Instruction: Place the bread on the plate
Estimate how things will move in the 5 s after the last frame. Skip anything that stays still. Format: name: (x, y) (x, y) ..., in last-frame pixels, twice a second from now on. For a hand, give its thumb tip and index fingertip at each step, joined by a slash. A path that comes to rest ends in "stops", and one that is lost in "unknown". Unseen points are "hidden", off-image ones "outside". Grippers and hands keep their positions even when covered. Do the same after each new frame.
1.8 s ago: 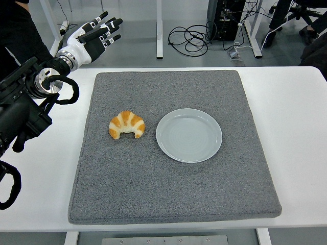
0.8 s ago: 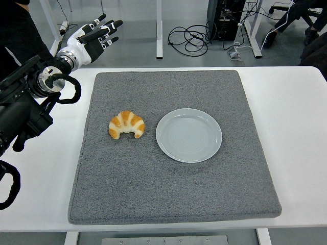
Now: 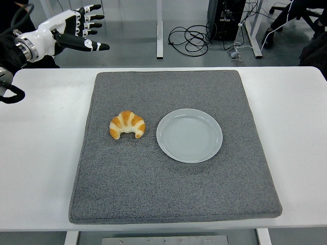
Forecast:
croissant: (127, 124) (127, 124) (127, 124) (127, 124) (127, 124) (127, 124) (127, 124) (128, 124) (129, 120) (126, 98) (124, 57)
white and black robot hand: (109, 47)/(101, 6) (107, 95)/(116, 50) (115, 127)/(134, 83) (121, 137)/(143, 96) (124, 136)/(145, 97) (128, 134)/(148, 95) (129, 134)/(149, 95) (129, 136)/(148, 103) (132, 131)/(148, 111) (131, 108)/(144, 93) (130, 68)/(143, 52)

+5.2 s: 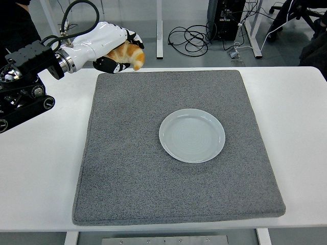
croissant: (124, 54) (125, 48) (127, 48) (190, 62) (220, 78) (197, 97) (198, 121) (190, 133) stops
white and black robot hand: (130, 64)/(144, 48) (130, 59)/(144, 42) (132, 59)/(146, 42) (192, 72)/(210, 57) (220, 86)/(239, 73) (197, 106)/(214, 94) (199, 128)/(215, 117) (190, 140)/(206, 131) (189, 139)/(205, 130) (187, 143)/(218, 120) (202, 126)/(241, 90)

